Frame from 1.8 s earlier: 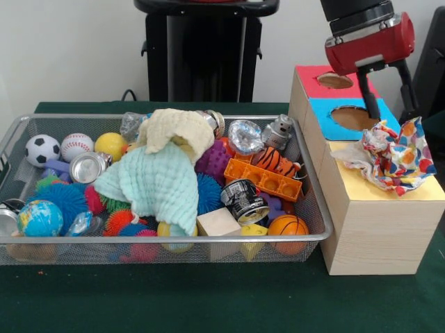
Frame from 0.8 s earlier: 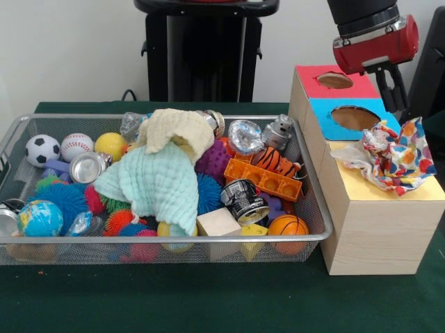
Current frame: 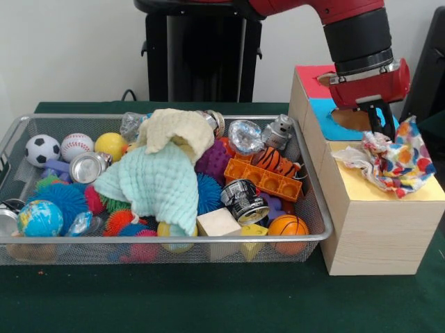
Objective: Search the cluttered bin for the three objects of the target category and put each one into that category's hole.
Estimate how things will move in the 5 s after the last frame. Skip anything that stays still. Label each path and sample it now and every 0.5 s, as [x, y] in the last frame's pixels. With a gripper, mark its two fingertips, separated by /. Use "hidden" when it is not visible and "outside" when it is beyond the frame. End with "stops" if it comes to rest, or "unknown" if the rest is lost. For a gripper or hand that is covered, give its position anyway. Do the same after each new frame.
crumpled polka-dot paper: [389, 159] [391, 162] [389, 162] [387, 163] [387, 166] [388, 170] [389, 170] [389, 168] [389, 165] [387, 163] [364, 163]
gripper: [383, 148]/[383, 148] [388, 153]/[388, 153] [388, 163]/[388, 163] [372, 165]/[372, 165] [371, 178]/[371, 178] [373, 193]/[373, 193] [372, 194]/[372, 194] [371, 187]/[371, 187] [369, 177]/[369, 177] [366, 169]/[366, 169] [344, 155]/[344, 155]

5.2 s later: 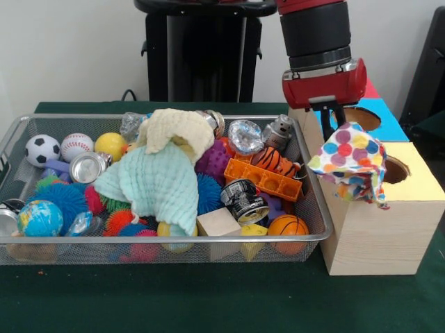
crumpled polka-dot paper: [351, 162] [353, 161] [359, 163] stops
gripper: [335, 153]/[335, 153] [336, 153]/[336, 153] [337, 156]/[337, 156] [338, 157]/[338, 157] [338, 156]/[338, 156] [338, 156]/[338, 156] [339, 155]/[339, 155] [339, 154]/[339, 154] [338, 154]/[338, 154] [338, 149]/[338, 149] [336, 141]/[336, 141]

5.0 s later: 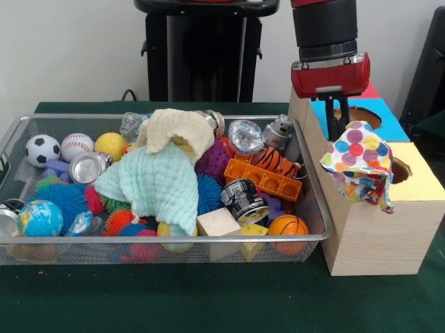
gripper: [336, 141]/[336, 141] [333, 140]/[333, 140] [317, 141]/[317, 141] [309, 139]/[309, 139] [302, 136]/[302, 136] [286, 139]/[286, 139] [266, 146]/[266, 146] [257, 167]/[257, 167] [258, 191]/[258, 191] [276, 195]/[276, 195] [289, 198]/[289, 198]

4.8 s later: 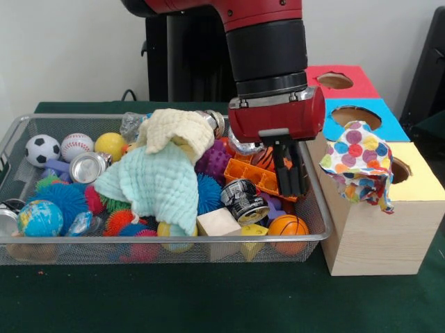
crumpled polka-dot paper: [359, 162] [359, 162] [359, 162] [359, 162] [359, 162] [359, 162] [363, 164] [374, 165] [391, 166] [398, 155] [395, 147]
gripper: [288, 196]/[288, 196] [290, 201]/[290, 201] [304, 202]/[304, 202] [306, 201]/[306, 201] [309, 200]/[309, 200] [316, 194]/[316, 194] [325, 189]/[325, 189] [334, 182]/[334, 182] [353, 176]/[353, 176] [363, 166]/[363, 166] [365, 162]/[365, 162]

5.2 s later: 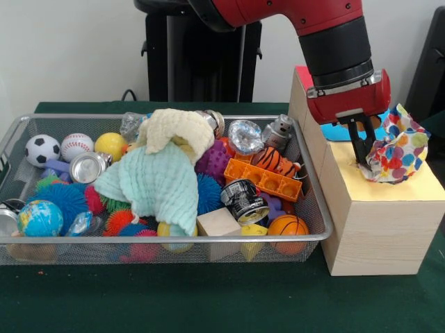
crumpled polka-dot paper: [395, 147] [396, 148] [396, 148] [392, 146] [388, 152] stops
gripper: [365, 162]/[365, 162] [366, 162]/[366, 162] [366, 163]/[366, 163] [362, 159]/[362, 159] [338, 146]/[338, 146] [324, 144]/[324, 144] [311, 131]/[311, 131] [298, 102]/[298, 102] [305, 97]/[305, 97] [334, 99]/[334, 99] [372, 105]/[372, 105]

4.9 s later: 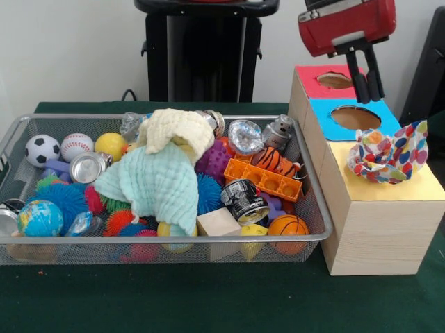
crumpled polka-dot paper: [387, 154] [387, 154] [389, 155] [389, 157] [385, 160] [381, 163] [381, 167] stops
gripper: [364, 102]/[364, 102] [391, 124]/[391, 124] [401, 143]/[401, 143] [392, 153]/[392, 153] [373, 167]/[373, 167] [371, 188]/[371, 188] [373, 202]/[373, 202] [376, 207]/[376, 207] [377, 206]/[377, 206] [377, 205]/[377, 205] [372, 201]/[372, 201]

